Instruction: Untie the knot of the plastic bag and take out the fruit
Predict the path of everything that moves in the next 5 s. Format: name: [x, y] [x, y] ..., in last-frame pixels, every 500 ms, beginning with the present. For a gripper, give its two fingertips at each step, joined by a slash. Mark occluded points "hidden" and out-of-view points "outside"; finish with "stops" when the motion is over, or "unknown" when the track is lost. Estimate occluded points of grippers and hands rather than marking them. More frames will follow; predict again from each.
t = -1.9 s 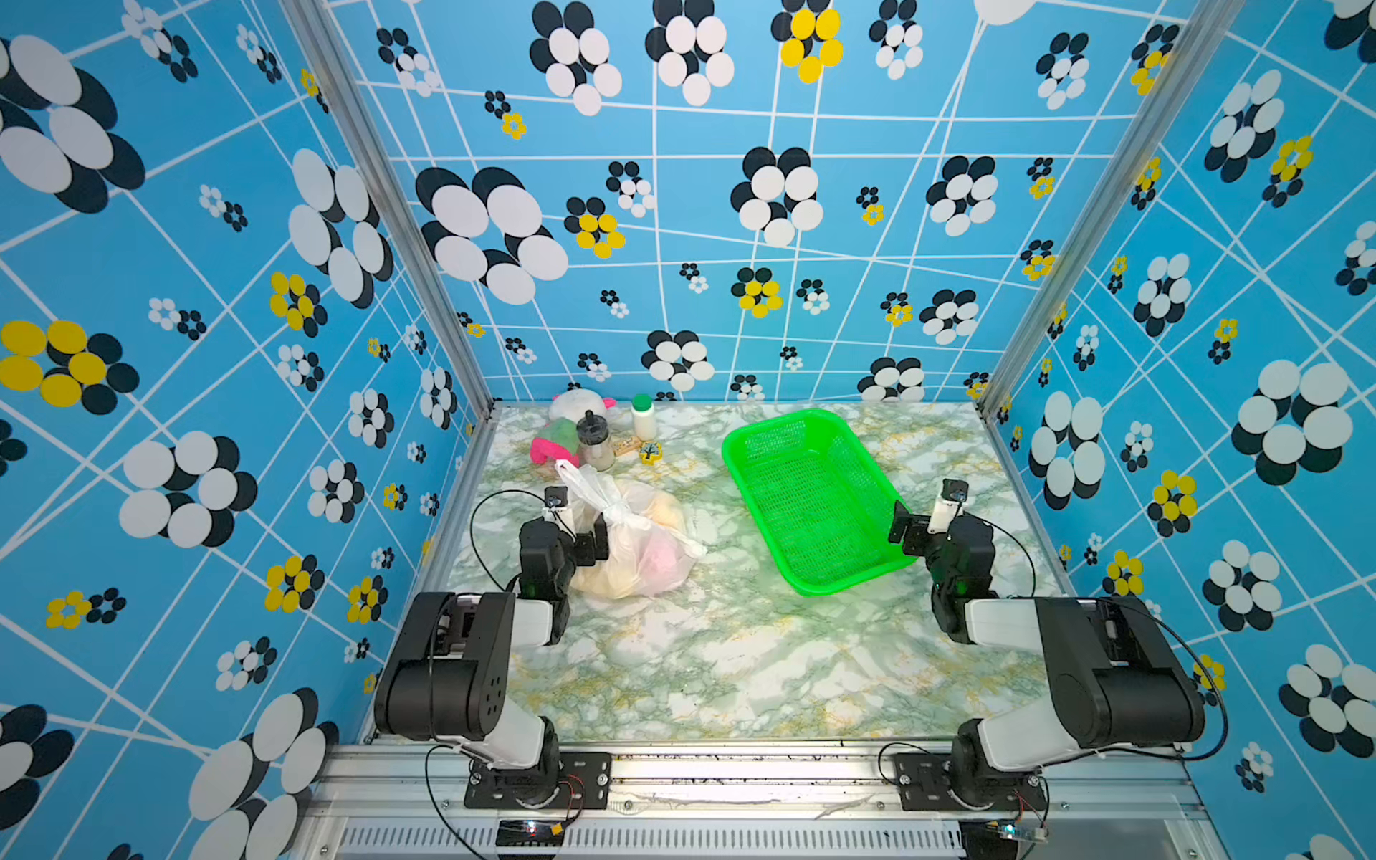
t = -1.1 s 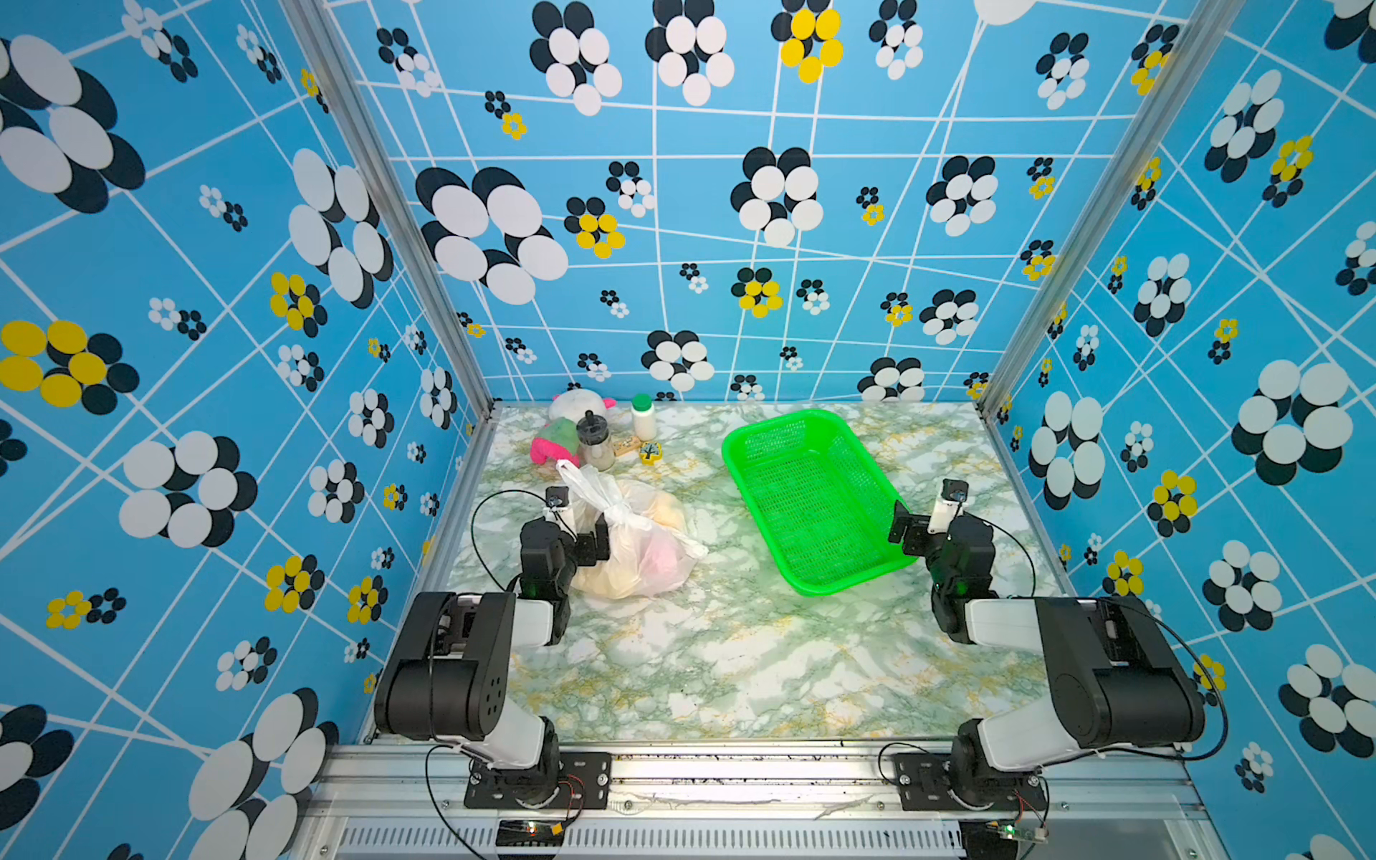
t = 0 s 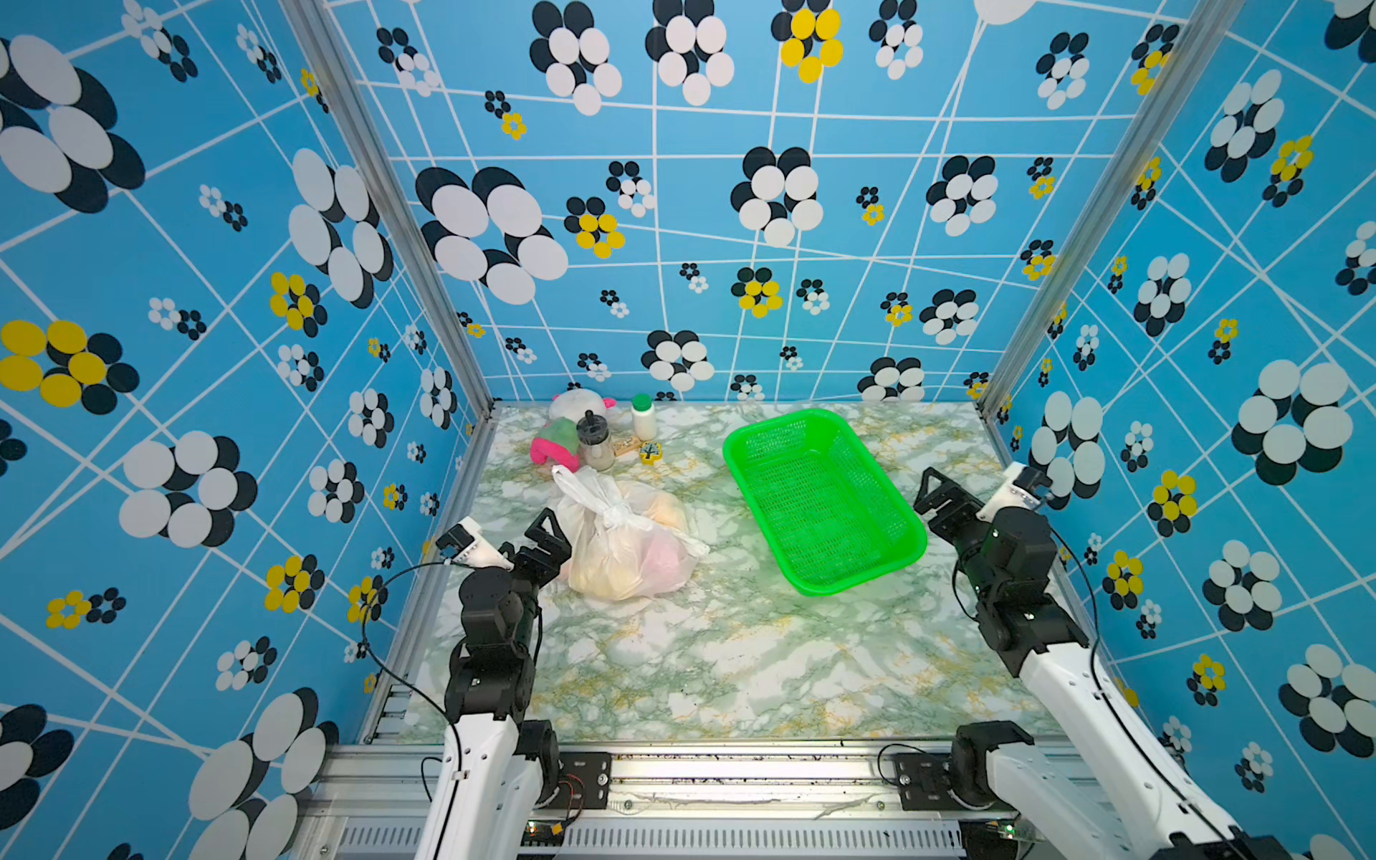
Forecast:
translucent white plastic bag of fruit: [628, 542] [628, 542] [628, 542] [624, 542] [621, 542] [622, 544] [626, 544] [649, 555] [662, 565] [667, 568] [669, 576]
robot's left gripper: [508, 540]/[548, 511] [549, 549]/[585, 522] [552, 554]/[583, 532] [528, 556]/[550, 535] [525, 551]/[550, 525] [542, 545]/[568, 522] [544, 544]/[570, 521] [574, 527]/[613, 511] [590, 534]/[640, 525] [619, 526]/[624, 526] [617, 552]/[617, 552]
robot's right gripper: [926, 472]/[966, 499] [709, 455]/[754, 455] [628, 496]/[661, 489] [598, 534]/[627, 522] [616, 515]/[616, 515] [601, 521]/[627, 512] [621, 522]/[621, 522] [649, 515]/[649, 515] [661, 527]/[661, 527] [660, 530]/[664, 528] [663, 536]/[692, 522]

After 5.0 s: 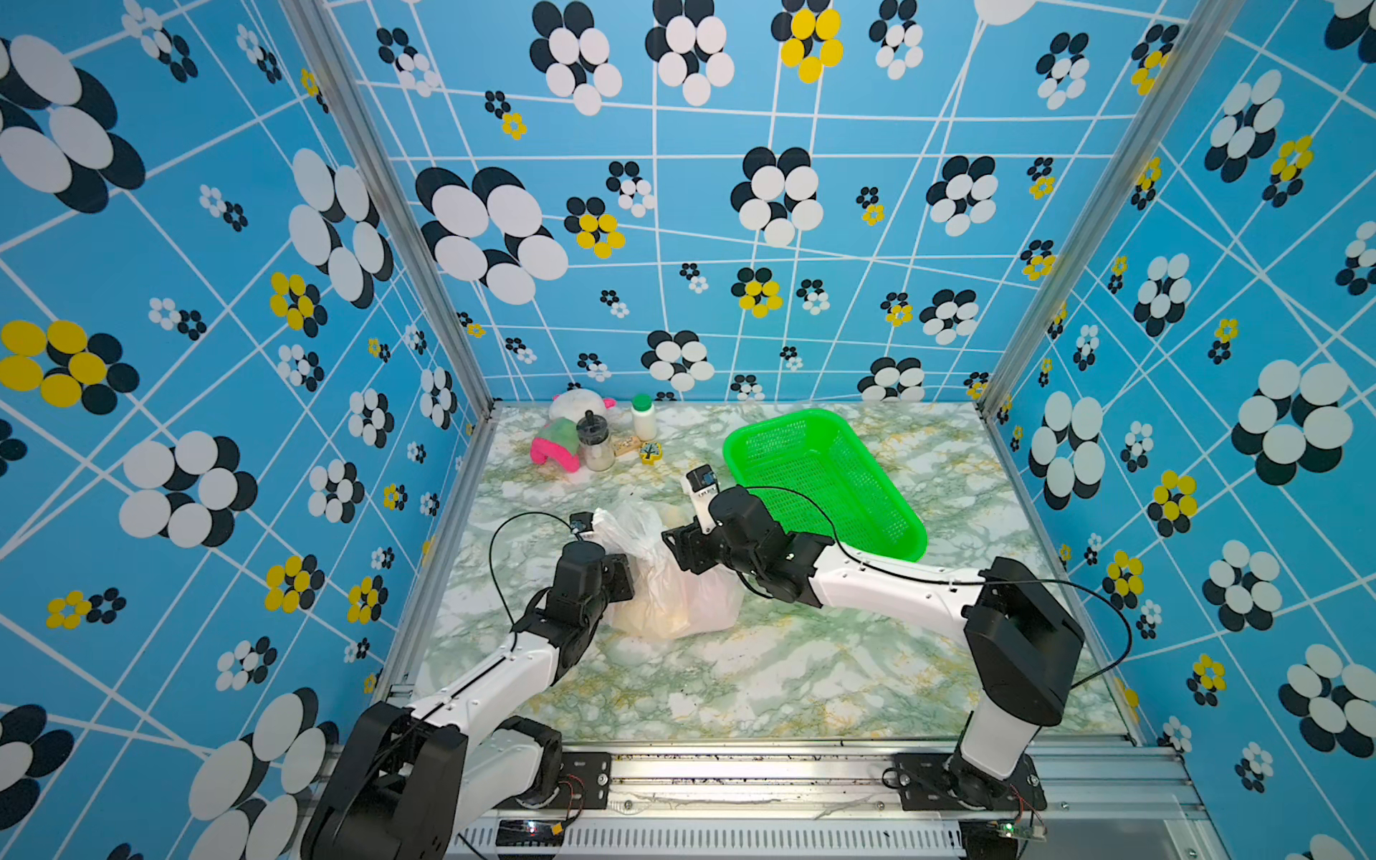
robot's left gripper: [617, 552]/[617, 552] [614, 546]/[614, 546] [610, 548]/[610, 548] [604, 547]/[604, 547] [577, 550]/[577, 549] [574, 539]/[627, 528] [580, 529]/[636, 521] [603, 526]/[656, 516] [602, 538]/[656, 526] [630, 529]/[631, 529] [575, 522]/[575, 522]
robot's right gripper: [663, 536]/[692, 522] [648, 546]/[673, 535] [652, 566]/[673, 555] [667, 554]/[667, 554] [697, 552]/[697, 552] [689, 544]/[689, 544] [688, 547]/[688, 547] [680, 555]/[680, 555] [681, 554]/[681, 554] [676, 555]/[676, 555] [699, 546]/[699, 546]

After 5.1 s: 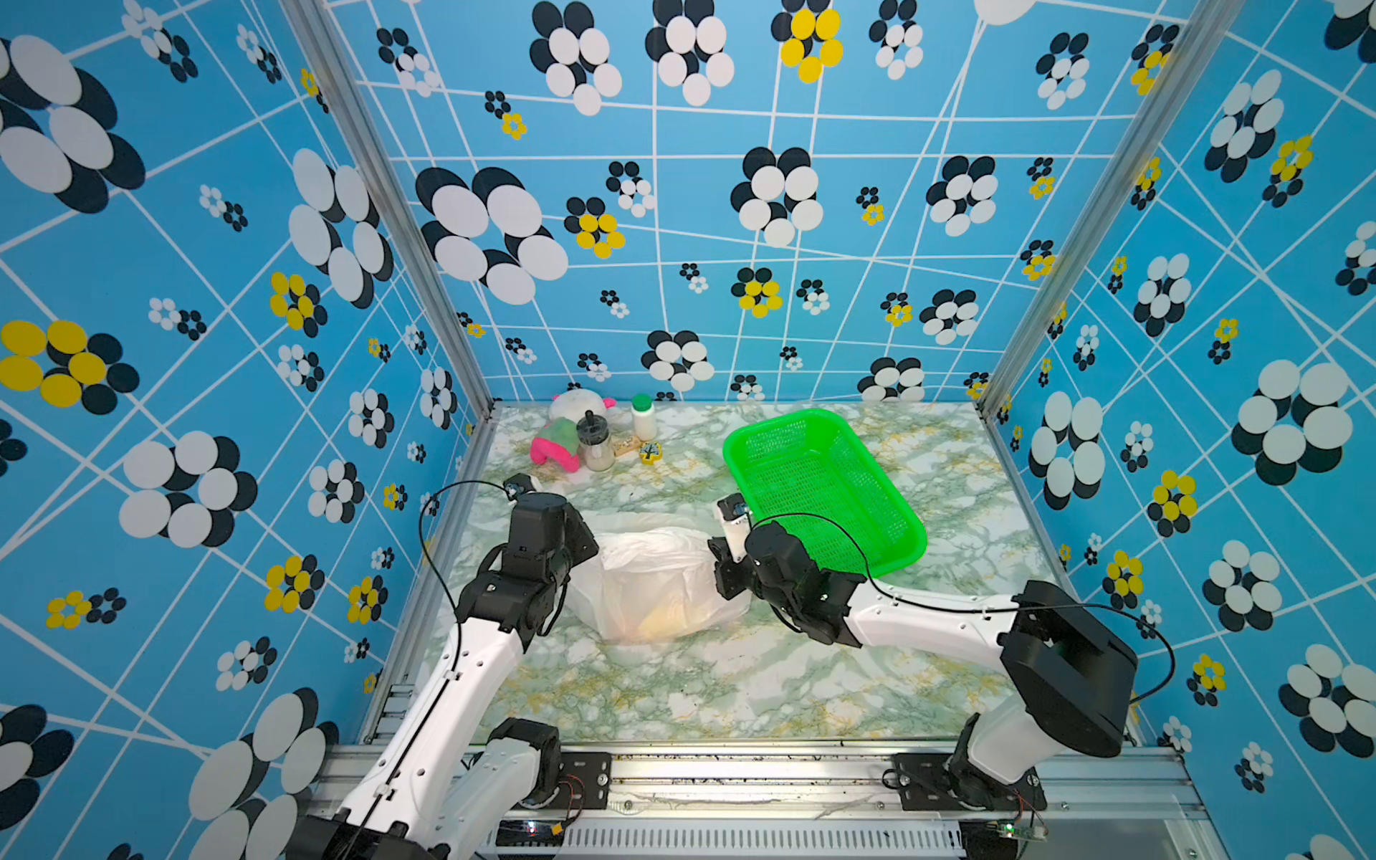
robot's left gripper: [570, 523]/[570, 523] [556, 531]/[556, 531] [570, 525]/[571, 524] [572, 525]/[573, 525] [572, 525]/[572, 525] [572, 525]/[572, 525] [563, 531]/[585, 519] [574, 520]/[627, 512] [592, 523]/[648, 527] [639, 525]/[701, 545] [621, 542]/[683, 562]
robot's right gripper: [710, 543]/[710, 543] [737, 550]/[737, 550] [688, 543]/[730, 511] [655, 607]/[681, 557] [626, 629]/[651, 573] [628, 623]/[643, 584] [648, 568]/[648, 568] [684, 525]/[684, 525] [697, 511]/[697, 511] [703, 508]/[703, 508] [708, 505]/[708, 505]

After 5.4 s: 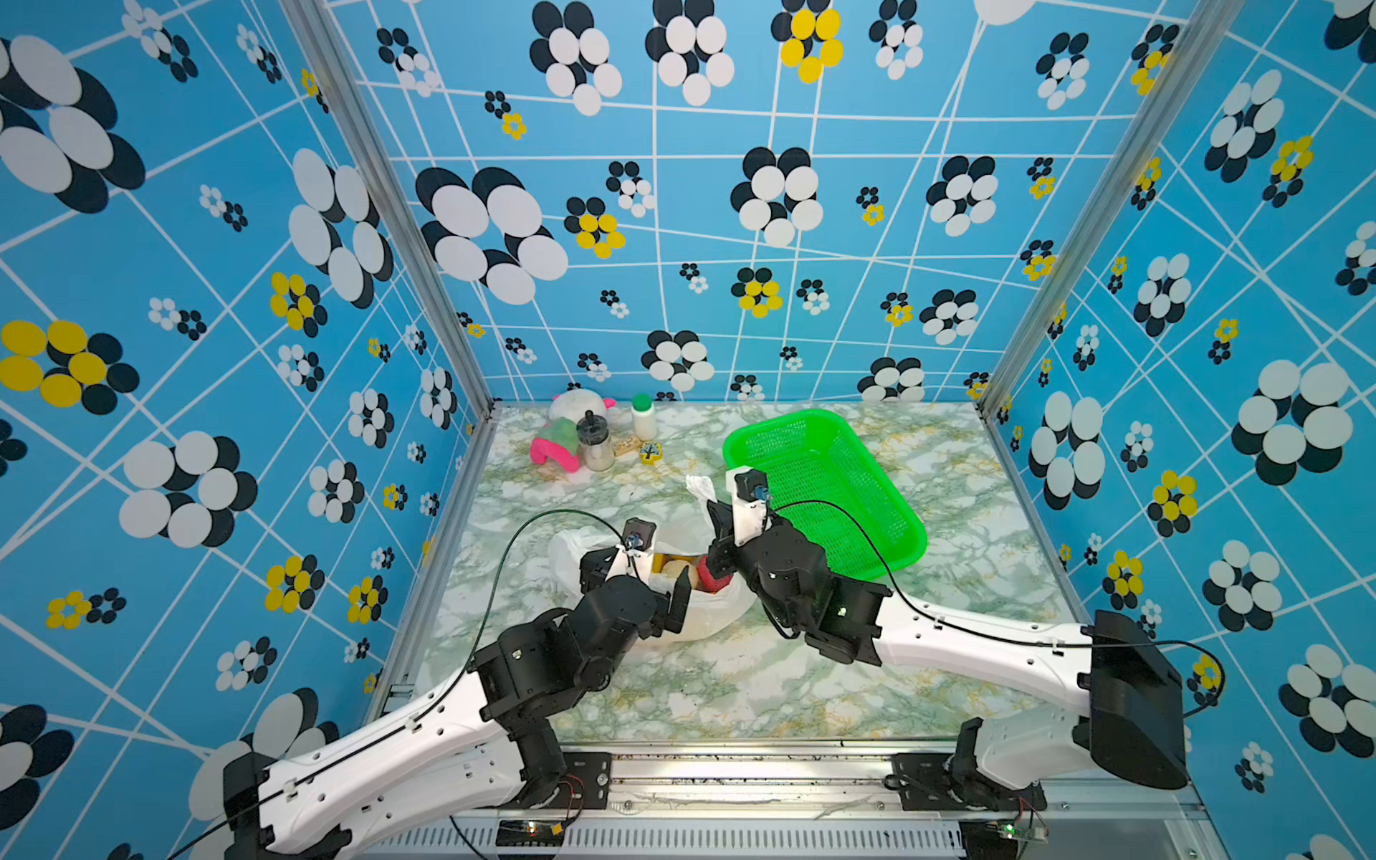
translucent white plastic bag of fruit: [658, 578] [658, 578] [653, 574] [650, 554] [648, 511] [623, 516] [605, 546] [599, 561] [592, 569] stops
robot's left gripper: [626, 547]/[687, 568] [627, 557]/[688, 579] [595, 523]/[595, 523] [558, 452]/[558, 452] [551, 403]/[551, 403] [530, 385]/[530, 385] [585, 503]/[585, 502] [546, 521]/[546, 521] [536, 530]/[537, 530] [519, 536]/[547, 527] [484, 475]/[560, 460]
robot's right gripper: [709, 504]/[709, 504] [710, 501]/[710, 501] [717, 497]/[717, 497] [699, 402]/[699, 402] [692, 359]/[692, 359] [697, 422]/[697, 422] [727, 452]/[752, 453] [623, 482]/[647, 470] [591, 552]/[612, 536] [605, 577]/[634, 552] [631, 604]/[648, 590]

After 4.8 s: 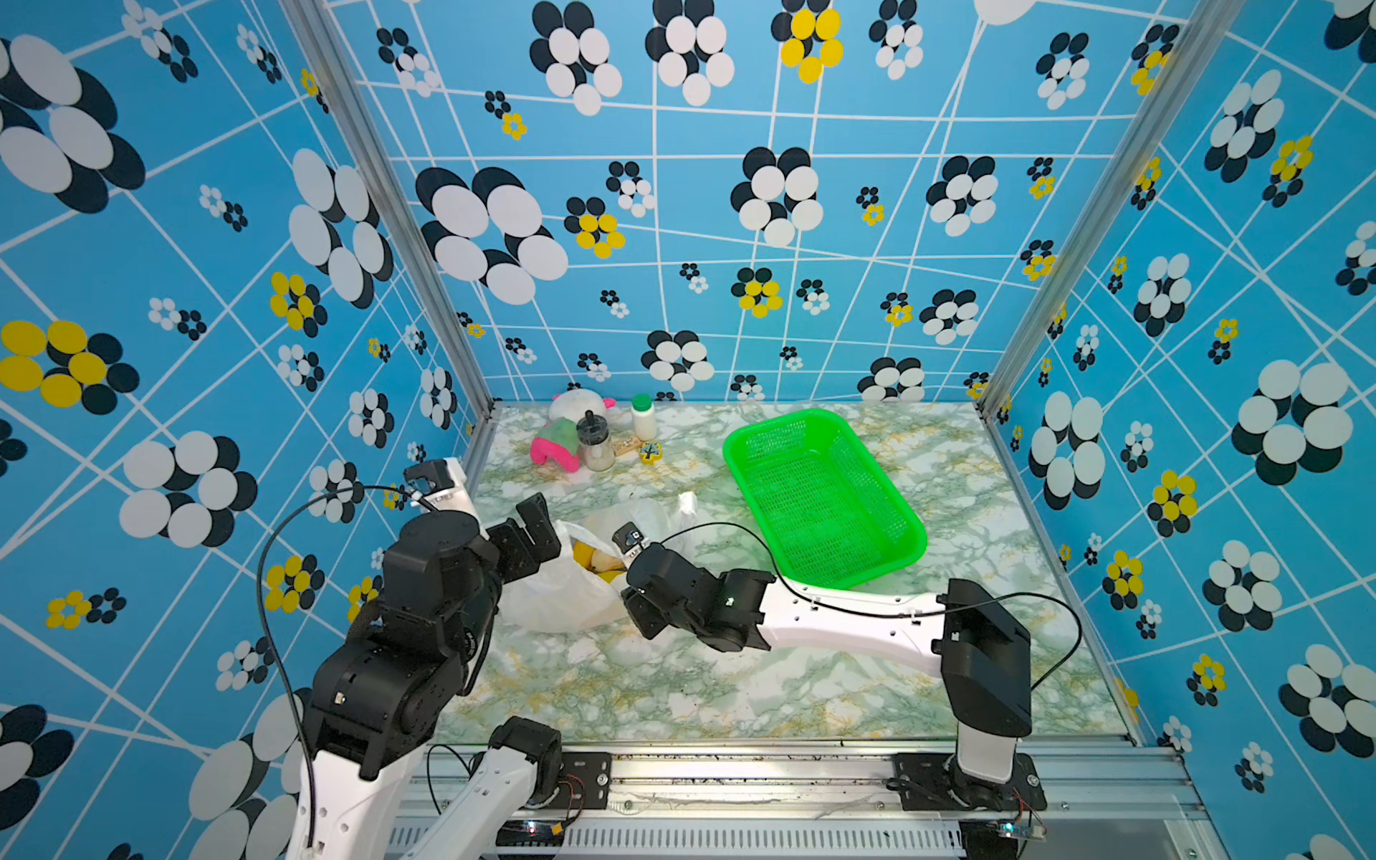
translucent white plastic bag of fruit: [589, 574] [595, 577] [600, 577] [603, 574] [603, 574] [600, 572] [597, 569] [597, 551] [616, 544] [633, 547] [631, 547]
robot's left gripper: [473, 525]/[545, 501] [580, 460]/[646, 466] [567, 527]/[629, 541] [551, 549]/[609, 564] [597, 531]/[598, 532] [590, 513]/[590, 513] [585, 503]/[585, 503] [581, 479]/[581, 479] [587, 421]/[587, 421] [610, 471]/[610, 471] [609, 485]/[609, 485]
robot's right gripper: [624, 595]/[643, 579] [637, 601]/[655, 588] [651, 612]/[669, 598] [643, 593]/[662, 580] [639, 605]/[675, 575] [594, 594]/[624, 553] [602, 575]/[614, 559] [630, 594]/[630, 594] [651, 579]/[651, 579] [673, 640]/[687, 610] [624, 587]/[642, 565]

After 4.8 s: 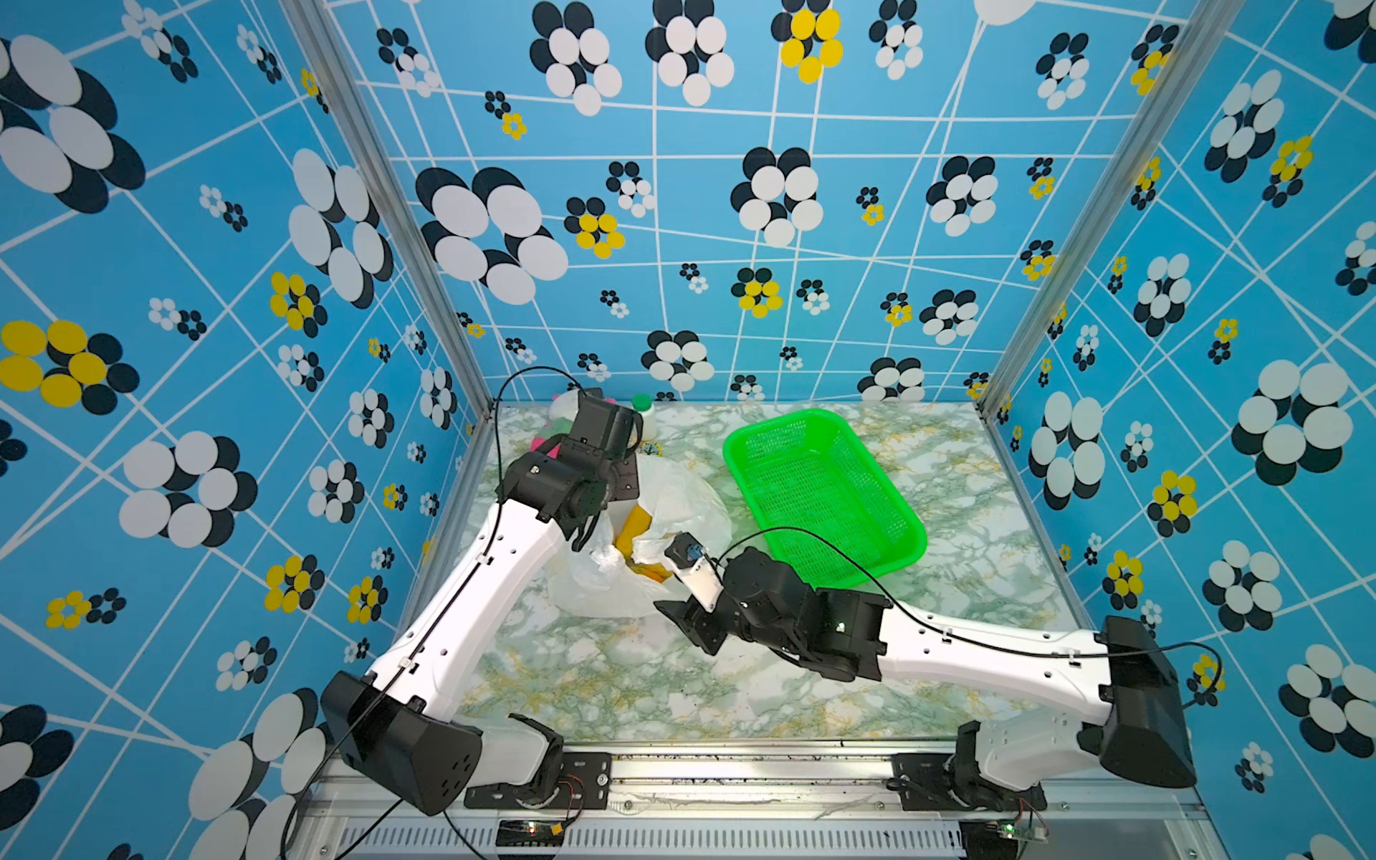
translucent white plastic bag of fruit: [632, 546] [630, 548] [636, 559] [634, 562] [631, 564] [636, 548] [621, 570] [600, 600] [600, 598] [601, 594] [615, 557]
robot's left gripper: [608, 468]/[608, 468] [606, 507]/[606, 507] [616, 512]/[616, 512] [613, 496]/[613, 496] [612, 488]/[612, 488] [565, 487]/[565, 487] [592, 495]/[592, 495] [600, 522]/[600, 522] [584, 538]/[584, 538] [582, 539]/[582, 539] [549, 487]/[549, 487]
robot's right gripper: [656, 605]/[674, 578] [652, 556]/[672, 542] [673, 544]/[715, 524] [642, 557]/[649, 552] [627, 554]/[662, 532] [660, 448]/[702, 437] [663, 503]/[704, 484] [630, 596]/[663, 559] [625, 506]/[672, 487] [638, 525]/[660, 517] [666, 473]/[666, 473]

